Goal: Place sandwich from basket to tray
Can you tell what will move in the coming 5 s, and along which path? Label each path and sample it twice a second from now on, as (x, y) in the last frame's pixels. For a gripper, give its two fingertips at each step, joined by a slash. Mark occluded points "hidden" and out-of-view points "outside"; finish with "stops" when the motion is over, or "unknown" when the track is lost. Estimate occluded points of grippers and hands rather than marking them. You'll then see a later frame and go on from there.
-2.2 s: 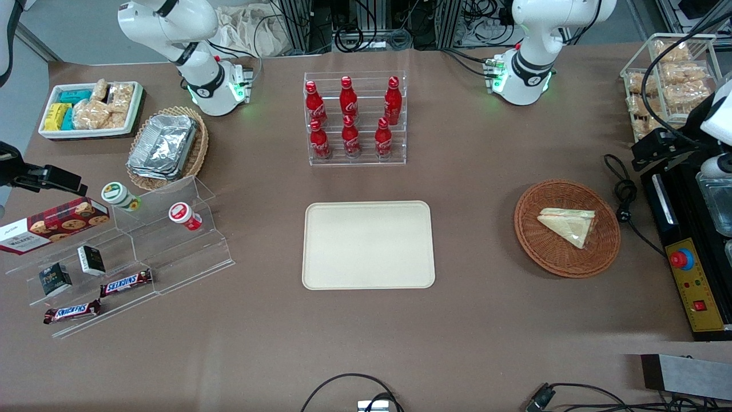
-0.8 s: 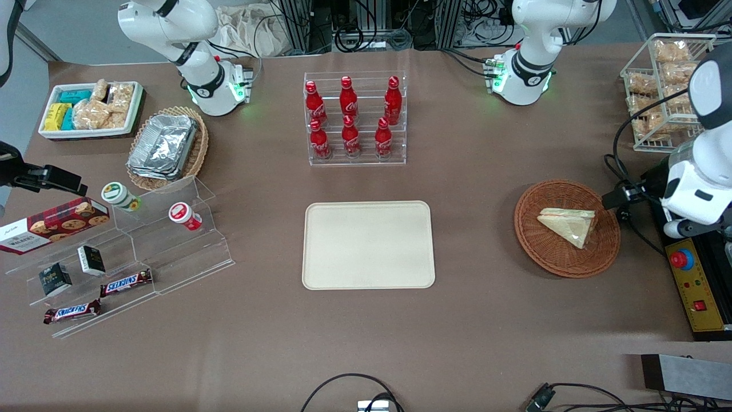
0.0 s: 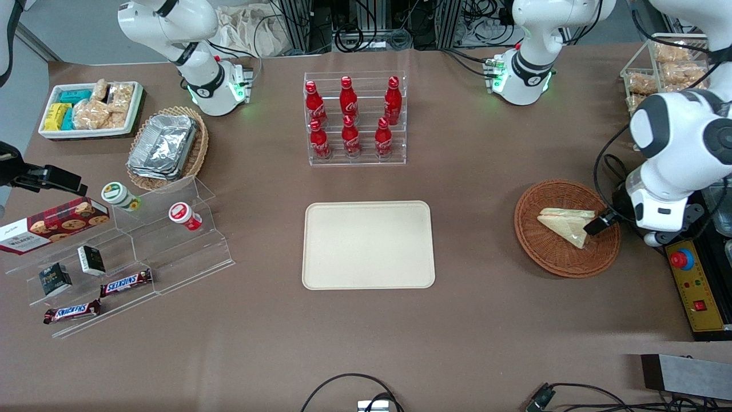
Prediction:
wrapped triangular sandwich: (570, 224) (570, 224) (570, 224) (570, 224) (570, 224) (569, 224) (572, 220) (575, 212) (572, 205) (539, 211) (498, 218)
gripper: (588, 230)/(613, 210) (584, 226)/(605, 205) (587, 227)/(606, 206) (580, 232)/(597, 211) (574, 236)/(590, 215) (573, 233)/(583, 220) (574, 229)/(578, 223) (576, 214)/(582, 210) (577, 206)/(587, 205) (542, 205)/(553, 207) (492, 213)/(501, 214)

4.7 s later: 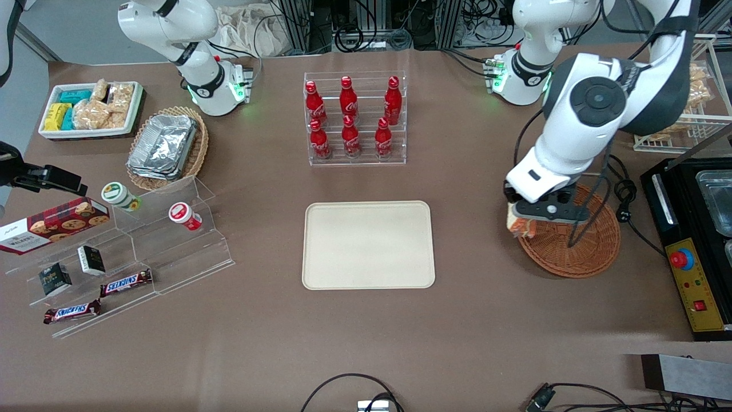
wrapped triangular sandwich: (523, 214) (482, 221) (449, 229) hidden hidden hidden hidden hidden hidden hidden hidden
gripper: (522, 208)/(532, 209) (478, 213)/(487, 213) (446, 222)/(454, 221) (428, 232)/(436, 232) (416, 235)/(422, 235) (410, 241)/(416, 241) (395, 240)/(402, 241) (398, 243)/(407, 243) (397, 245)/(412, 245) (389, 247)/(417, 245) (400, 253)/(429, 248)

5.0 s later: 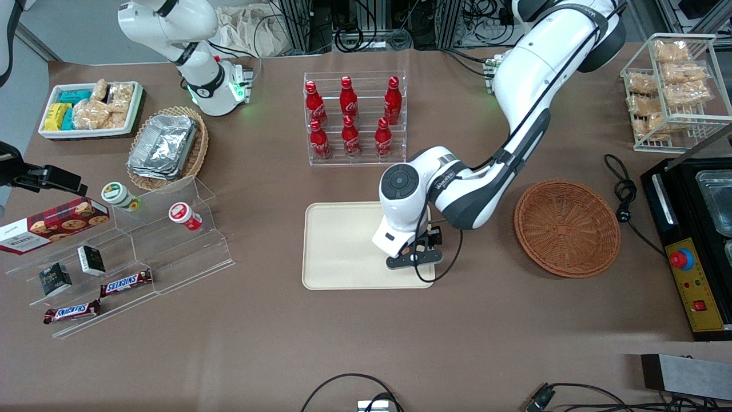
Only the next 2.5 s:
gripper: (399, 253)/(429, 248) (420, 260)/(451, 252) (478, 267)/(512, 255) (525, 265)/(565, 253) (588, 233)/(632, 227) (626, 171)/(678, 168)

